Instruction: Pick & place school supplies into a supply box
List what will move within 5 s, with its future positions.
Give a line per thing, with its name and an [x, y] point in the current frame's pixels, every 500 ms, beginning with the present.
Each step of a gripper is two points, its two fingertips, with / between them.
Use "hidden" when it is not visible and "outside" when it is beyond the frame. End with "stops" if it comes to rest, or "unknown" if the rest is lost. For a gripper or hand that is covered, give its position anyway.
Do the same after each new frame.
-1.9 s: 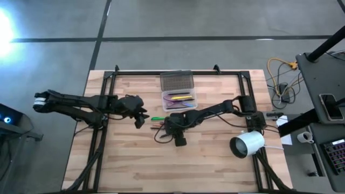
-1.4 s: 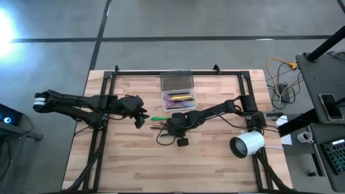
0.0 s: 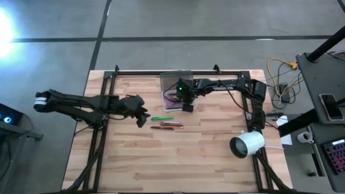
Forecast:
black pen: [162, 128] [162, 128] [162, 128] [162, 128] [162, 128] [162, 129] [162, 131] [162, 132] [162, 133] [163, 135] [168, 121]
robot's left gripper: [148, 111]/[150, 115] [154, 118]/[156, 122] [157, 129]/[157, 134] [158, 127]/[158, 132] [158, 125]/[158, 131] [160, 128]/[160, 133] [161, 126]/[161, 131] [163, 133]/[163, 138] [164, 133]/[164, 138] [163, 136]/[163, 136] [167, 129]/[167, 129]
robot's right gripper: [184, 100]/[184, 98] [183, 100]/[183, 94] [186, 105]/[187, 98] [190, 112]/[191, 106] [190, 112]/[192, 106] [190, 112]/[192, 106] [190, 112]/[192, 106] [190, 112]/[191, 106] [190, 112]/[192, 106] [190, 112]/[192, 107] [192, 107]/[194, 102]

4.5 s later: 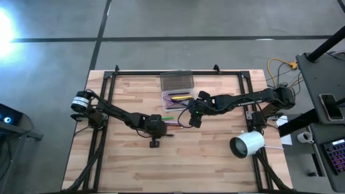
black pen: [163, 135] [168, 121] [178, 96] [181, 104] stops
green pen: [162, 119] [162, 119] [162, 119] [162, 119] [162, 119] [162, 119] [162, 119] [162, 119] [162, 119] [167, 112] [172, 104]
robot's left gripper: [163, 136]/[163, 136] [167, 129]/[167, 129] [179, 101]/[179, 101] [179, 100]/[179, 102] [170, 108]/[170, 110] [155, 115]/[156, 117] [154, 114]/[155, 116] [156, 115]/[157, 120] [157, 117]/[158, 121] [158, 117]/[158, 118] [162, 112]/[162, 113]
robot's right gripper: [190, 112]/[192, 107] [192, 107]/[194, 102] [199, 105]/[201, 101] [199, 109]/[202, 105] [195, 114]/[197, 110] [184, 122]/[185, 116] [177, 122]/[177, 116] [180, 122]/[181, 116] [182, 122]/[183, 116] [182, 121]/[183, 116] [182, 115]/[184, 111]

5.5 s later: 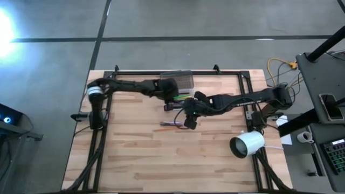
green pen: [177, 96] [179, 98] [181, 100] [183, 102] stops
orange pencil: [168, 129] [168, 129] [168, 129] [168, 129] [168, 129] [174, 129] [175, 129] [176, 128] [180, 110] [181, 107] [181, 107]
robot's left gripper: [174, 97]/[174, 99] [168, 97]/[169, 102] [153, 109]/[155, 113] stops
robot's right gripper: [185, 113]/[187, 108] [186, 121]/[187, 115] [174, 132]/[174, 126] [172, 133]/[172, 129] [171, 133]/[171, 129] [172, 132]/[172, 128] [175, 130]/[175, 128] [177, 129]/[177, 128] [182, 107]/[182, 107] [185, 106]/[185, 106] [185, 106]/[185, 102]

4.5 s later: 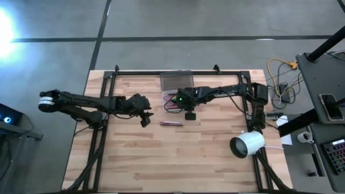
lavender pen: [172, 122] [172, 122] [172, 122] [172, 122] [172, 122] [172, 123] [172, 124] [173, 123] [175, 118] [180, 100] [181, 99]
robot's left gripper: [152, 109]/[154, 113] [152, 109]/[154, 113] [162, 115]/[162, 120] [171, 118]/[172, 123] [172, 120]/[172, 124] [172, 121]/[172, 123] [171, 122]/[171, 123] [171, 124]/[171, 125] [175, 120]/[175, 120] [175, 98]/[175, 98] [172, 94]/[173, 100]
robot's right gripper: [185, 106]/[185, 106] [185, 106]/[185, 102] [189, 110]/[190, 103] [200, 120]/[202, 114] [199, 121]/[202, 114] [199, 120]/[202, 113] [199, 120]/[201, 113] [199, 120]/[201, 113] [197, 120]/[199, 113] [197, 120]/[199, 113] [189, 128]/[190, 121]

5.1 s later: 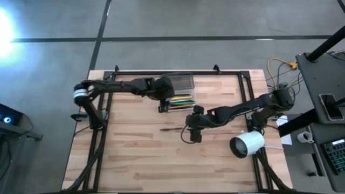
brown pen: [171, 129] [171, 129] [171, 128] [177, 117] [180, 109] stops
robot's left gripper: [171, 95]/[171, 102] [154, 104]/[156, 110] [147, 103]/[150, 109] [147, 103]/[150, 109] [150, 101]/[153, 107] [151, 104]/[154, 109] [153, 103]/[153, 108] [141, 104]/[140, 110] [131, 104]/[130, 110] [138, 108]/[137, 113] [139, 112]/[138, 117]
robot's right gripper: [187, 129]/[188, 122] [175, 134]/[175, 126] [175, 130]/[175, 127] [177, 121]/[177, 121] [184, 105]/[184, 103] [187, 101]/[188, 95] [201, 103]/[202, 98] [221, 110]/[220, 105] [228, 107]/[226, 102] [220, 114]/[219, 110] [219, 116]/[218, 111]

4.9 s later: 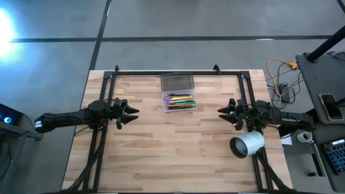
robot's left gripper: [140, 112]/[139, 117] [137, 111]/[136, 116] [137, 111]/[136, 116] [140, 111]/[139, 116] [135, 85]/[135, 85] [143, 73]/[147, 73] [149, 68]/[154, 68] [152, 74]/[156, 73] [158, 77]/[162, 76] [163, 78]/[167, 78] [168, 78]/[171, 79]
robot's right gripper: [219, 116]/[218, 111] [219, 117]/[218, 113] [220, 119]/[218, 114] [219, 108]/[218, 106] [214, 91]/[214, 90] [203, 87]/[206, 88] [202, 84]/[206, 85] [197, 95]/[201, 95] [196, 97]/[200, 98] [197, 99]/[201, 99] [198, 100]/[202, 100]

